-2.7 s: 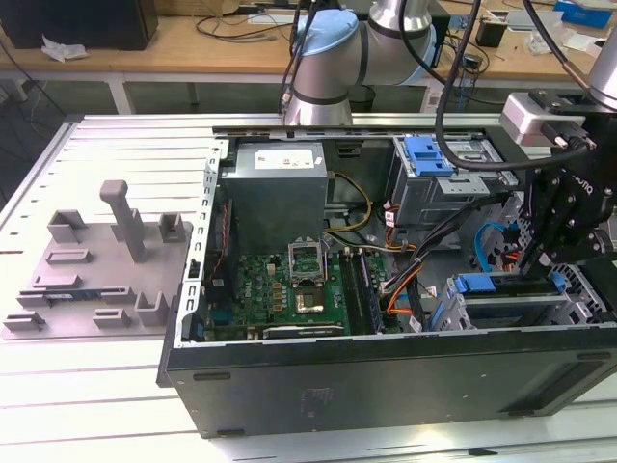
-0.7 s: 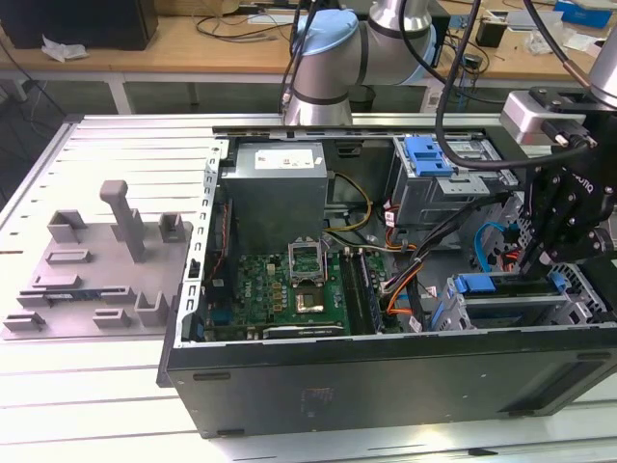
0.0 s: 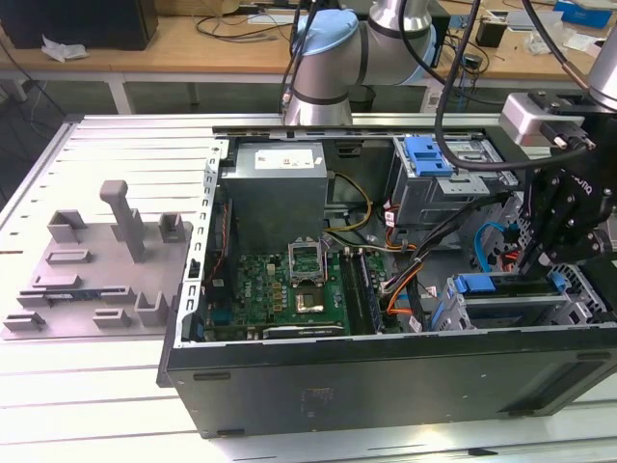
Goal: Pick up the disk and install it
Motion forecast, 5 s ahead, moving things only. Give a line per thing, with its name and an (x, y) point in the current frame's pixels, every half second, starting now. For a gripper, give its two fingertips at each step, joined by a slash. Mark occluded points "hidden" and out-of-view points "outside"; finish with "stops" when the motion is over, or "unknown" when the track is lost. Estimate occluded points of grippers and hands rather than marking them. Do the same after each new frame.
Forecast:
gripper: (528, 270)/(531, 275) (528, 270)/(531, 275) (528, 271)/(530, 276) (527, 272)/(530, 277) (527, 272)/(530, 277) (526, 273)/(529, 278) (526, 273)/(529, 278) (526, 274)/(529, 278) (526, 273)/(529, 278) (530, 263)/(536, 274) (535, 256)/(541, 266)

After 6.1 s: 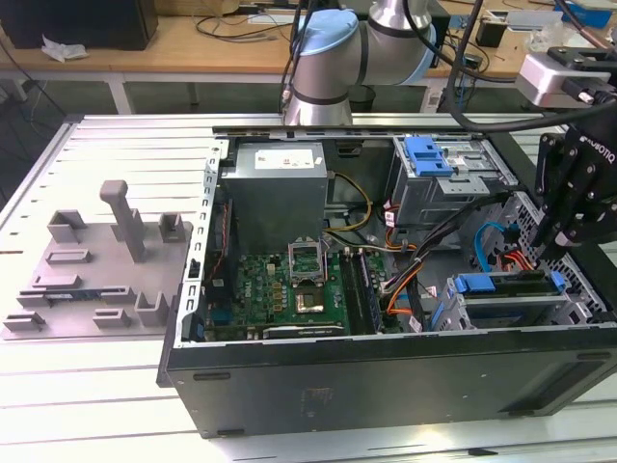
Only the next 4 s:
gripper: (540, 247)/(547, 258) (540, 247)/(547, 258) (540, 247)/(547, 258) (539, 246)/(546, 256) (539, 242)/(547, 251) (539, 236)/(547, 244) (539, 229)/(547, 237) (537, 222)/(547, 232) (530, 218)/(541, 229)

